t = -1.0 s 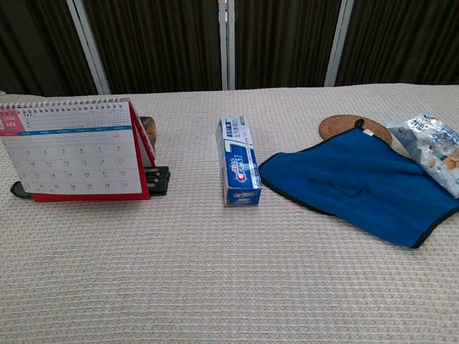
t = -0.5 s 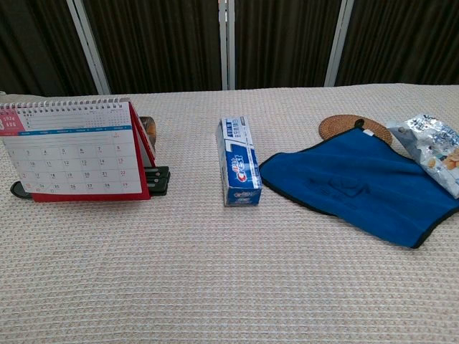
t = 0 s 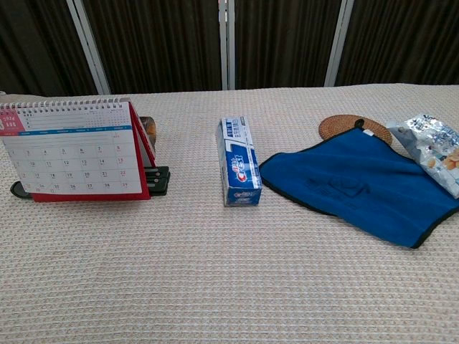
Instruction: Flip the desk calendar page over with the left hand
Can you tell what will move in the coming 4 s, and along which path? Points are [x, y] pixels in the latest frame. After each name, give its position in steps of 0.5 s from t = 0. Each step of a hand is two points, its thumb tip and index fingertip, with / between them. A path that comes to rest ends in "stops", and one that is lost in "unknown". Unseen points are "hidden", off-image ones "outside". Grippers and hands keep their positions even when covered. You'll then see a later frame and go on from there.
red and white desk calendar: [77, 150] [77, 150] [77, 150] [77, 150] [77, 150] [80, 133] [77, 136] [75, 148] [75, 150]
left robot hand: outside outside [0, 202]/[17, 183] [22, 192]/[37, 184] [37, 184]/[51, 183] [47, 136]/[62, 145] [20, 100]/[35, 30] [14, 159]/[45, 84] [11, 152]/[38, 73]

